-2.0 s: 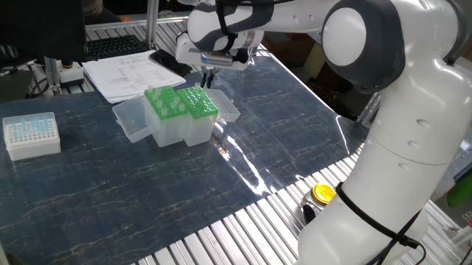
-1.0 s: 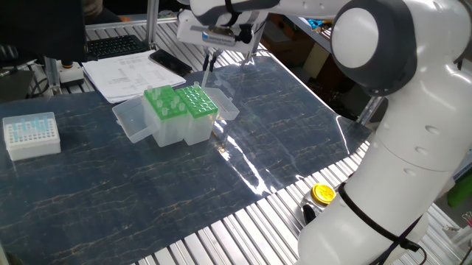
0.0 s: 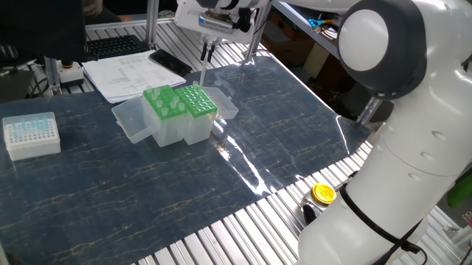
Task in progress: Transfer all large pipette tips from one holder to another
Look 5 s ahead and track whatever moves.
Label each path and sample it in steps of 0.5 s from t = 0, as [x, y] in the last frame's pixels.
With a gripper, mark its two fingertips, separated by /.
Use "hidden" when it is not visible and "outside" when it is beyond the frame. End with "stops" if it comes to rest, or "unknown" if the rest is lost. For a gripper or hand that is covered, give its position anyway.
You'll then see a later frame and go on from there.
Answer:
large clear pipette tip: [203, 77] [202, 74] [201, 73] [197, 73] [192, 73] [186, 73] [180, 75] [179, 76] stops
gripper: [206, 61]/[204, 60] [206, 59]/[204, 58] [207, 57]/[205, 56] [205, 57]/[203, 56] [199, 57]/[197, 56] [193, 58]/[191, 57] [188, 58]/[186, 57] [187, 58]/[185, 57] [186, 59]/[184, 58] stops

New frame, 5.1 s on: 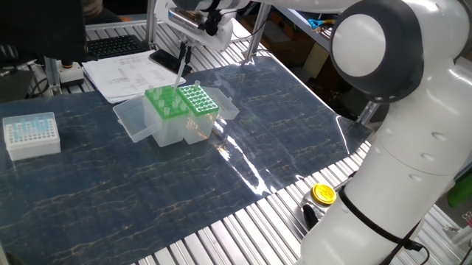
large clear pipette tip: [178, 79] [177, 82] [176, 84] [176, 86] [172, 101] [170, 108] stops
gripper: [185, 62]/[183, 61] [185, 67]/[183, 66] [183, 70]/[181, 69] [181, 71]/[180, 70] [181, 71]/[180, 70] [181, 71]/[180, 70] [194, 77]/[169, 64] [199, 76]/[171, 67] stops

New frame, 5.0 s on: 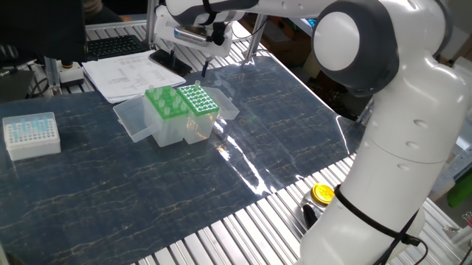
gripper: [201, 76]/[173, 68] [203, 75]/[175, 68] [207, 74]/[180, 67] [209, 74]/[183, 68] [210, 76]/[184, 70] [210, 80]/[184, 74] [211, 85]/[185, 79] [211, 88]/[185, 83] stops

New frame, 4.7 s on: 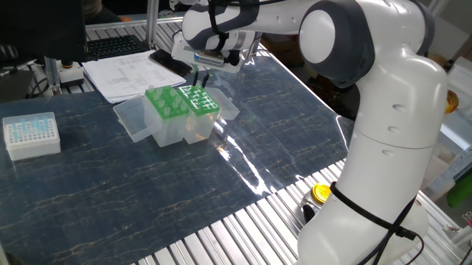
large clear pipette tip: [194, 102] [194, 102] [195, 101] [195, 96] [194, 87] [194, 79] [194, 69] [194, 61] [190, 60] [185, 61] [177, 60]
gripper: [210, 89]/[185, 84] [210, 89]/[185, 84] [199, 86]/[197, 86] [200, 83]/[198, 82] [199, 78]/[196, 77] [198, 66]/[196, 65] [199, 55]/[197, 54] [199, 46]/[197, 45] [197, 46]/[195, 45] [192, 46]/[190, 45] [183, 46]/[181, 45]

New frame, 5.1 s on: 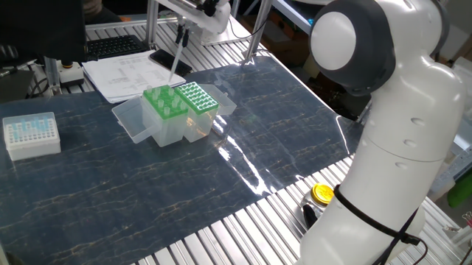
large clear pipette tip: [176, 60] [172, 62] [172, 64] [171, 68] [170, 72] [169, 77] [168, 82] [167, 86] [166, 91] [165, 96] [164, 100]
gripper: [182, 46]/[180, 45] [178, 47]/[176, 46] [177, 49]/[175, 48] [177, 53]/[175, 52] [177, 60]/[175, 59] [175, 64]/[173, 63] [172, 66]/[171, 65] [172, 66]/[171, 65] [172, 66]/[171, 65] [182, 73]/[158, 59] [185, 73]/[160, 59]

